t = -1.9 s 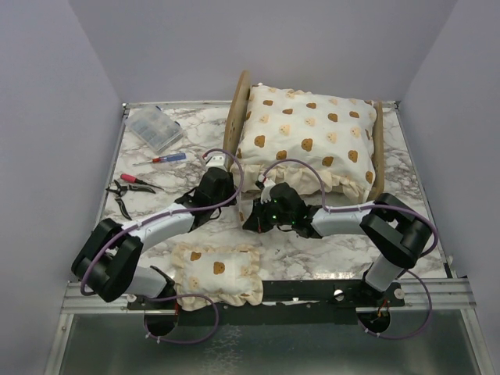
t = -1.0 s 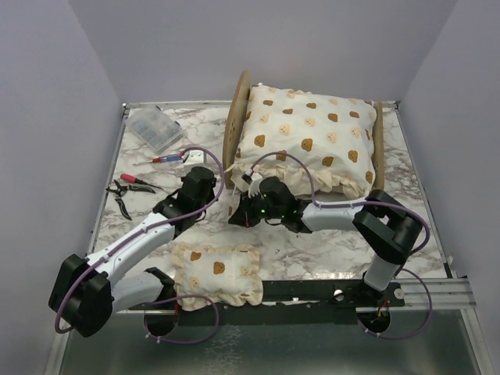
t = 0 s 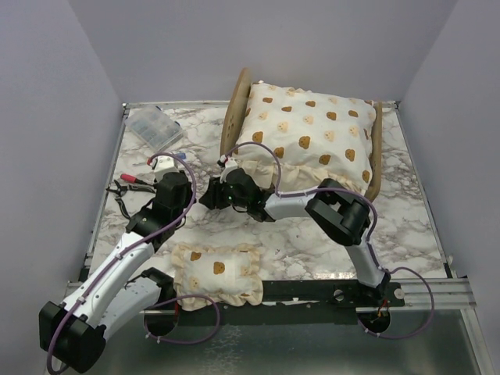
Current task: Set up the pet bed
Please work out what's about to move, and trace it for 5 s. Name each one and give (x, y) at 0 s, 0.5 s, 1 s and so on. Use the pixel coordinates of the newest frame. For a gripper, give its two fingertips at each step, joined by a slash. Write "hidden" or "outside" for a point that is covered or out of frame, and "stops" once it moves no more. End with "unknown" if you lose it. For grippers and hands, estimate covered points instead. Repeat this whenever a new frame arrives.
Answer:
robot's left gripper: (180, 190)/(189, 187) (182, 193)/(195, 191) (197, 194)/(212, 192) (203, 186)/(218, 183) (205, 191)/(220, 189) (207, 197)/(221, 196) (215, 188)/(221, 187) (222, 191)/(222, 191) (217, 187)/(217, 187) (207, 174)/(208, 174) (196, 167)/(202, 169)
robot's right gripper: (199, 201)/(206, 199) (216, 197)/(228, 187) (246, 196)/(256, 173) (242, 188)/(248, 167) (249, 172)/(249, 172) (252, 175)/(252, 175) (254, 174)/(254, 174) (251, 174)/(251, 174) (251, 182)/(252, 181) (242, 193)/(246, 188) (242, 207)/(248, 199)

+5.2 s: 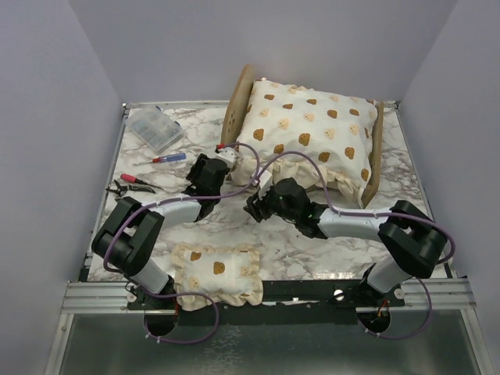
robot's left gripper: (194, 167)/(206, 172) (189, 172)/(212, 170) (185, 200)/(203, 192) (198, 191)/(198, 191) (200, 183)/(200, 183) (210, 179)/(210, 179) (211, 179)/(211, 179) (213, 176)/(213, 176) (224, 174)/(224, 174) (230, 176)/(230, 176) (228, 174)/(229, 174)
robot's right gripper: (244, 207)/(252, 196) (247, 192)/(268, 176) (256, 193)/(279, 180) (254, 190)/(269, 181) (227, 170)/(233, 168) (228, 170)/(234, 170) (228, 163)/(233, 164) (234, 165)/(234, 165) (235, 163)/(235, 163) (233, 165)/(233, 165) (233, 167)/(233, 167)

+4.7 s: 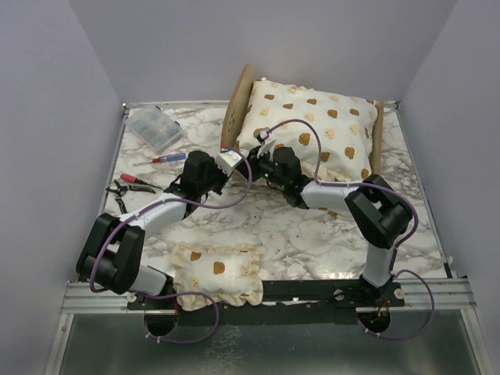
robot's right gripper: (233, 166)/(233, 166) (230, 163)/(230, 163) (227, 168)/(232, 165) (240, 168)/(249, 165) (247, 167)/(249, 166) (240, 164)/(243, 164) (237, 166)/(241, 166) (235, 165)/(241, 166) (236, 166)/(240, 167) (232, 165)/(238, 168) (238, 166)/(247, 170)

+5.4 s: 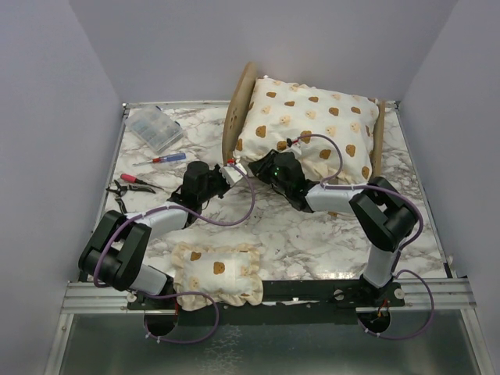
robot's left gripper: (235, 175)/(235, 175) (238, 176)/(238, 177) (240, 177)/(240, 177) (241, 176)/(241, 176) (232, 166)/(243, 181) (212, 167)/(230, 183) (213, 176)/(228, 190) (220, 183)/(220, 183) (208, 170)/(208, 170) (198, 168)/(198, 168) (198, 174)/(198, 174)
robot's right gripper: (251, 164)/(253, 166) (249, 164)/(253, 166) (242, 166)/(246, 168) (238, 166)/(241, 168) (240, 168)/(240, 168) (239, 166)/(239, 166) (237, 166)/(237, 166) (237, 166)/(237, 166) (237, 166)/(237, 166) (236, 162)/(236, 162) (237, 142)/(237, 142)

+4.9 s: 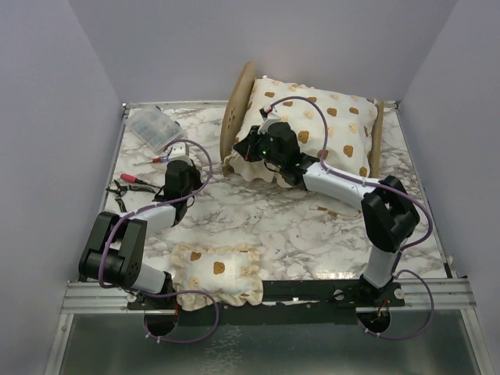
robot's left gripper: (198, 172)/(198, 172) (202, 179)/(202, 179) (209, 190)/(209, 190) (215, 193)/(215, 193) (197, 186)/(197, 186) (194, 193)/(195, 193) (188, 189)/(188, 189) (183, 191)/(184, 190) (168, 184)/(184, 172) (161, 163)/(185, 156) (161, 166)/(186, 161)
robot's right gripper: (235, 146)/(235, 146) (247, 120)/(247, 120) (244, 112)/(244, 112) (250, 105)/(250, 105) (253, 103)/(253, 103) (255, 102)/(255, 102) (252, 96)/(252, 96) (255, 97)/(255, 97) (257, 80)/(267, 79) (267, 92)/(284, 90) (252, 99)/(268, 101)

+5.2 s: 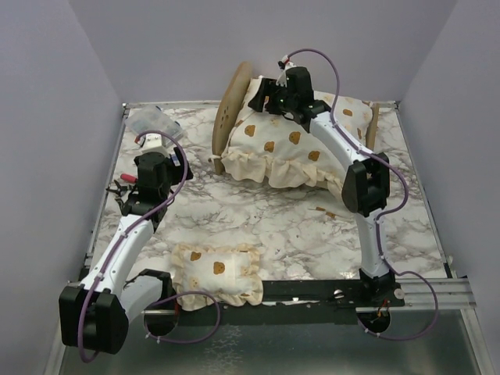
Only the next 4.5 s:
bear-print ruffled mattress: (298, 137) (298, 137) (298, 137) (298, 137) (298, 137) (298, 137) (277, 138) (267, 140) stops
wooden pet bed frame: (295, 138) (295, 138) (295, 138) (295, 138) (295, 138) (295, 138) (273, 140) (264, 141) stops
robot's left gripper: (162, 167)/(187, 162) (164, 168)/(189, 163) (164, 168)/(189, 163) (169, 168)/(193, 164) (184, 169)/(208, 169) (211, 172)/(233, 176) (252, 183)/(272, 189) (274, 188)/(287, 191) (275, 188)/(275, 188) (274, 183)/(274, 183)
robot's right gripper: (247, 106)/(262, 107) (222, 137)/(229, 135) (212, 203)/(218, 196) (335, 129)/(359, 131) (367, 157)/(386, 165) (364, 161)/(368, 162) (341, 165)/(344, 166) (328, 166)/(336, 169) (312, 185)/(325, 183) (288, 212)/(302, 208)

